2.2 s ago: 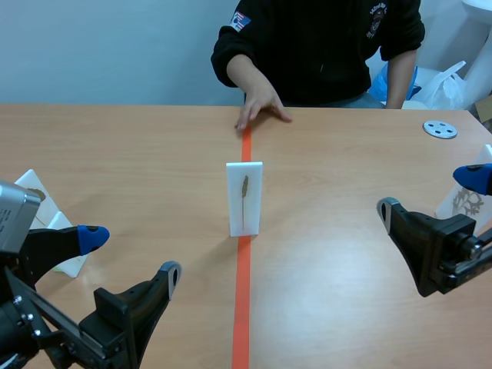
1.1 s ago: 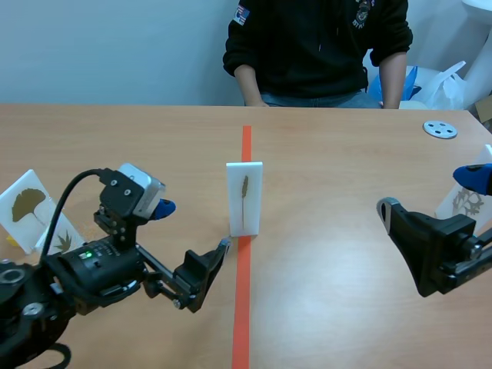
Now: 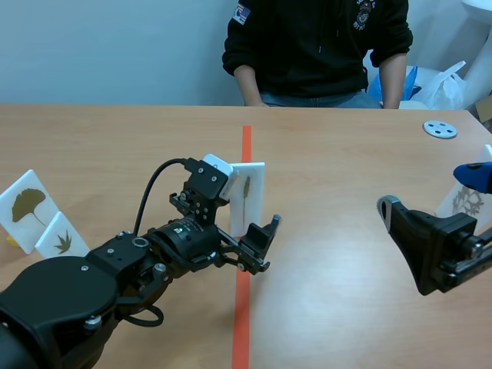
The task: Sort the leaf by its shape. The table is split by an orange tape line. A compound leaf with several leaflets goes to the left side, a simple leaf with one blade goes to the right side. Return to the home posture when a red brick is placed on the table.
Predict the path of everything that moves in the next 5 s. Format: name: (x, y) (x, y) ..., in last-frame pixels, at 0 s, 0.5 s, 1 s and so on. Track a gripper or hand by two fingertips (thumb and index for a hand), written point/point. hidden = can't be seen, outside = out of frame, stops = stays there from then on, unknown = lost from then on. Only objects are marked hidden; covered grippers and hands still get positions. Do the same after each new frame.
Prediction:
white card with narrow leaf: (247, 199) (246, 200) (248, 196) (226, 188) (106, 190) (11, 192) hidden hidden (1, 264) stops
hand on the left: (271, 109)/(261, 118) (271, 109)/(261, 118) (271, 109)/(261, 118) (271, 109)/(261, 118) (271, 109)/(261, 118) (271, 109)/(261, 118) (271, 109)/(261, 118) (273, 110)/(264, 119) (276, 112)/(267, 121) (276, 112)/(267, 122) (285, 110)/(277, 118)
hand on the right: outside outside outside outside outside outside (395, 109)/(407, 111) (393, 109)/(403, 110) (395, 111)/(403, 112) (419, 110)/(425, 111) (426, 99)/(430, 102)
robot's left gripper: (237, 194)/(271, 214) (240, 195)/(252, 202) (244, 198)/(246, 199) (247, 180)/(249, 181) (150, 180)/(152, 180) outside outside outside outside outside outside
robot's right gripper: (386, 206)/(455, 177) (386, 206)/(455, 177) (386, 206)/(455, 177) (386, 205)/(456, 176) (386, 205)/(456, 176) (386, 205)/(456, 176) (386, 190)/(456, 162) stops

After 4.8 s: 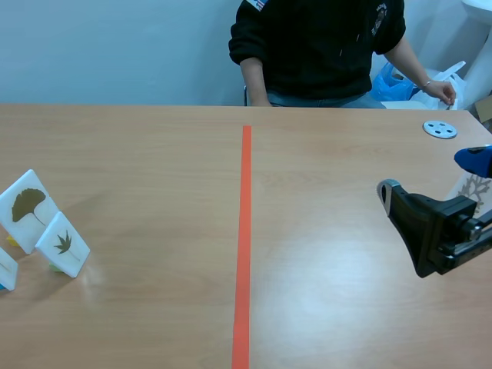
white card with fern leaf: hidden (377, 103) (340, 107) (324, 95) (247, 172) (238, 218) (238, 218) (238, 218) (237, 218) (237, 219) (248, 215)
hand on the left: (275, 111)/(266, 121) (300, 108)/(293, 113) (310, 109)/(303, 115) (317, 105)/(310, 108) (248, 181)/(229, 195) (268, 231)/(219, 231) (282, 133)/(253, 137) (275, 106)/(266, 113) stops
hand on the right: (448, 103)/(453, 104) (392, 94)/(395, 100) (341, 97)/(343, 105) (338, 79)/(346, 93) outside outside outside outside outside (373, 110)/(381, 116) (373, 110)/(381, 116)
robot's left gripper: outside outside (32, 201)/(100, 232) (94, 216)/(159, 238) (115, 214)/(179, 237) stops
robot's right gripper: (386, 190)/(456, 162) (386, 190)/(456, 162) (386, 190)/(456, 162) (385, 194)/(456, 164) (393, 212)/(461, 184) (394, 207)/(463, 180) (335, 219)/(392, 186) (249, 234)/(297, 200) (201, 236)/(249, 202) (226, 224)/(245, 211) (233, 212)/(236, 211)

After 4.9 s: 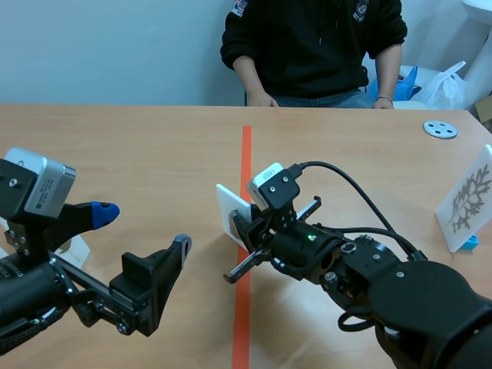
white card with fern leaf: (236, 220) (294, 196) (393, 206) (451, 229) (467, 250) (471, 262) (473, 270) stops
hand on the right: (373, 110)/(381, 116) (373, 110)/(381, 116) (373, 110)/(381, 116) (373, 110)/(381, 116) (373, 110)/(381, 116) (377, 103)/(386, 107) (384, 93)/(394, 91) outside outside outside outside
robot's right gripper: (234, 216)/(237, 214) (285, 188)/(288, 186) (391, 206)/(394, 204) (457, 231)/(461, 230) (470, 248)/(474, 248) (478, 262)/(483, 262) (458, 256)/outside (471, 232)/outside (464, 207)/outside (460, 193)/outside (456, 195)/outside

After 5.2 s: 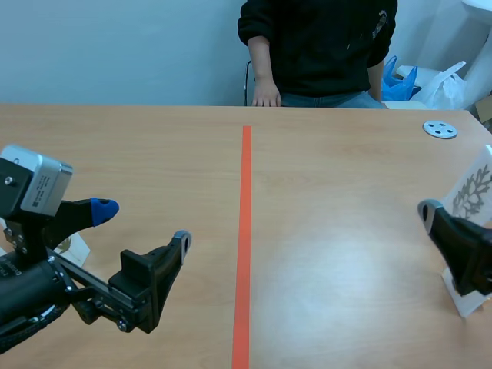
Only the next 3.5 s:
red and green brick flower: hidden hidden (387, 85) (414, 67) (328, 84) (269, 144) (250, 200) (247, 211)
hand on the left: (280, 105)/(273, 108) (294, 103)/(286, 108) (308, 102)/(300, 108) (348, 88)/(340, 100) (342, 71)/(323, 91) (289, 156)/(254, 152) (278, 216)/(224, 208) (283, 152)/(246, 146)
hand on the right: outside outside (385, 84)/(392, 81) (412, 61)/(416, 58) (356, 64)/(354, 81) (358, 106)/(376, 108) outside outside
robot's right gripper: (426, 210)/(490, 184) (359, 200)/(428, 171) (349, 205)/(418, 176) stops

